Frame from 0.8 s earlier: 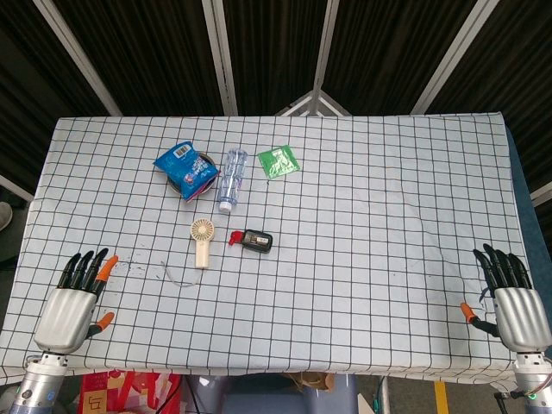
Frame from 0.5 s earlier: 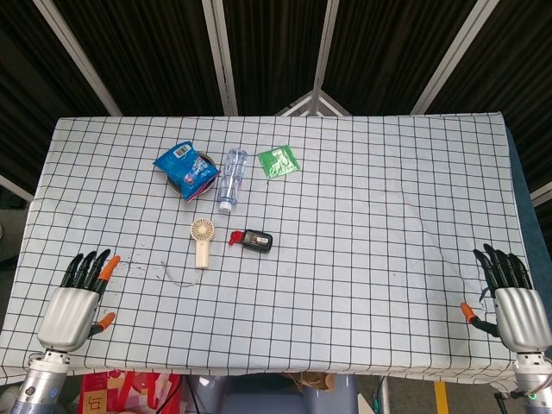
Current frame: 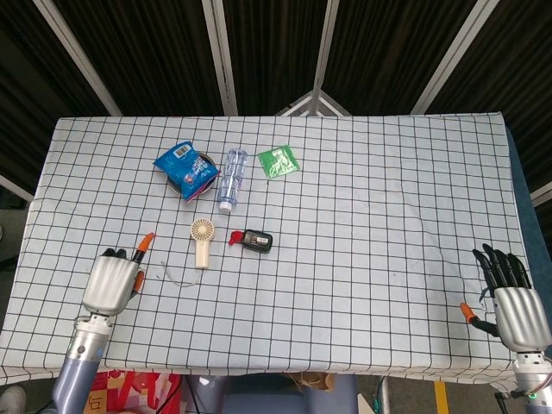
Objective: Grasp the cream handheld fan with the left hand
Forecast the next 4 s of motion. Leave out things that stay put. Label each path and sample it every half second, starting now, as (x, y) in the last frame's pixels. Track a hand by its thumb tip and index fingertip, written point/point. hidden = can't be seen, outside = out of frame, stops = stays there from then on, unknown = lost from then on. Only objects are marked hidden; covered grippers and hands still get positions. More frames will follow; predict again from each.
left robot hand: (141, 272)/(153, 234) (168, 268)/(185, 231) (187, 273)/(202, 239) (189, 277)/(204, 243) (187, 275)/(203, 241) (185, 277)/(200, 242) (188, 276)/(202, 241) (188, 276)/(202, 241) (198, 260)/(208, 228)

